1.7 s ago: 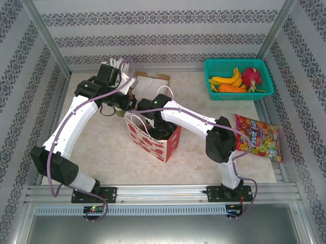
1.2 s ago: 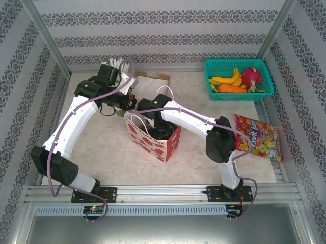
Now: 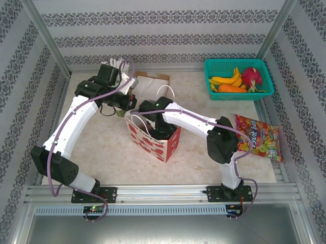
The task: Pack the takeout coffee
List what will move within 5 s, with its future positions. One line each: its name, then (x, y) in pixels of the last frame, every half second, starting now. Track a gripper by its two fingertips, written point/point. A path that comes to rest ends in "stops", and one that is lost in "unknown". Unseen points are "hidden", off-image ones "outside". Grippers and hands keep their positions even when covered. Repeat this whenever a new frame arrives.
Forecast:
robot's right gripper: (158, 146)/(171, 138) (158, 146)/(171, 138) (158, 146)/(171, 138) (158, 146)/(171, 139) (158, 147)/(171, 140) (157, 147)/(170, 139) (157, 146)/(171, 139) (156, 144)/(172, 135) (154, 139)/(171, 131) (153, 134)/(171, 126) (153, 118)/(172, 110)

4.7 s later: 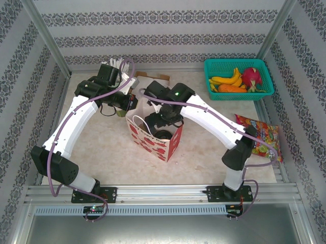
paper bag with red print: (154, 129) (154, 128) (154, 128) (154, 128) (154, 125) (159, 122) stops
coffee cup with black lid: (163, 138) (164, 138) (165, 138) (164, 138) (165, 131) (170, 127) (168, 125) hidden hidden hidden hidden
robot's left gripper: (137, 105)/(137, 105) (137, 105)/(137, 105) (137, 105)/(137, 105) (137, 104)/(137, 105) (130, 103)/(139, 105) (108, 93)/(128, 92) (97, 90)/(116, 84) (105, 82)/(116, 79) (112, 75)/(118, 73) (114, 76)/(117, 75) (115, 76)/(115, 75)
robot's right gripper: (152, 130)/(170, 121) (161, 118)/(180, 111) (178, 128)/(195, 132) (171, 127)/(179, 129) (180, 115)/(180, 115) (183, 107)/(183, 107) (179, 103)/(182, 103) (189, 96)/(209, 97) stops

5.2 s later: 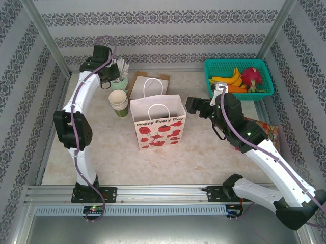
paper bag with red print: (158, 121) (158, 121) (158, 121) (158, 121) (158, 121) (158, 121) (158, 121) (158, 121) (158, 121) (156, 121) (150, 122)
white wrapped straw: (114, 75) (113, 75) (109, 75) (104, 79) (116, 104) (126, 112) (133, 114) (138, 116) hidden hidden hidden
robot's left gripper: (114, 75)/(114, 75) (113, 73)/(113, 73) (107, 67)/(108, 67) (93, 68)/(93, 68) (96, 104)/(96, 104) (111, 96)/(111, 96) (129, 100)/(129, 100) (141, 103)/(144, 104) (153, 102)/(162, 105) (123, 103)/(139, 107) (128, 109)/(137, 111)
robot's right gripper: (190, 98)/(210, 100) (191, 98)/(211, 100) (181, 101)/(200, 100) (179, 94)/(198, 93) (174, 91)/(193, 90) (176, 91)/(195, 90) (179, 95)/(199, 95) (185, 102)/(205, 102) (187, 103)/(207, 104) (185, 102)/(204, 104) (191, 97)/(209, 102)

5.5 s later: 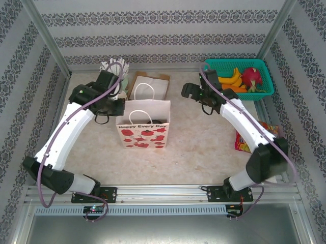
paper bag with red print: (144, 124) (130, 125) (126, 126) (126, 126) (129, 125) (134, 125) (144, 125) (152, 126) stops
coffee cup with black lid: (155, 128) (141, 128) (136, 129) (136, 129) (139, 129) (145, 130) (154, 131) (163, 133) stops
cardboard napkin tray: (149, 90) (149, 90) (149, 90) (154, 89) (170, 94) (187, 110) (194, 122) (197, 127) stops
white paper napkin: (149, 90) (149, 90) (149, 90) (154, 89) (170, 94) (186, 110) (193, 122) (195, 127) stops
robot's left gripper: (119, 110)/(120, 110) (99, 117)/(100, 117) (101, 117)/(101, 117) (103, 116)/(103, 116) (107, 117)/(108, 117) (114, 116)/(114, 116) (132, 113)/(132, 113) (134, 112)/(135, 112) (127, 115)/(133, 114) (111, 111)/(126, 107) (103, 110)/(121, 104)
robot's right gripper: (186, 91)/(203, 97) (165, 93)/(179, 99) (162, 97)/(169, 99) (169, 96)/(169, 96) (189, 95)/(189, 95) (204, 112)/(205, 112) (217, 129)/(217, 129) (213, 130)/(218, 130) (200, 122)/(215, 125) (190, 127)/(207, 128) (190, 128)/(202, 128)

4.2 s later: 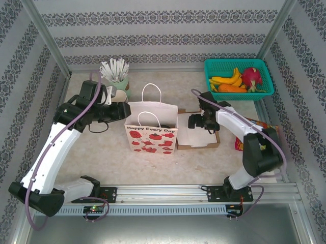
white paper napkin: (197, 129) (197, 129) (197, 129) (197, 127) (195, 123) (195, 122) (195, 122) (195, 122) (195, 122) (195, 121) (201, 110)
robot's left gripper: (121, 114)/(130, 112) (104, 110)/(123, 105) (102, 111)/(121, 105) (103, 110)/(122, 105) (104, 110)/(122, 104) (104, 110)/(123, 104) (105, 110)/(124, 105) (105, 110)/(123, 105) (103, 109)/(122, 103) (101, 109)/(121, 103) (111, 99)/(130, 99)
robot's right gripper: (193, 126)/(210, 127) (188, 127)/(204, 128) (194, 128)/(199, 128) (198, 124)/(199, 124) (201, 119)/(201, 119) (192, 116)/(201, 116) (194, 104)/(210, 108) (195, 104)/(211, 103) (194, 104)/(207, 107) (197, 104)/(199, 104) (205, 90)/(205, 90)

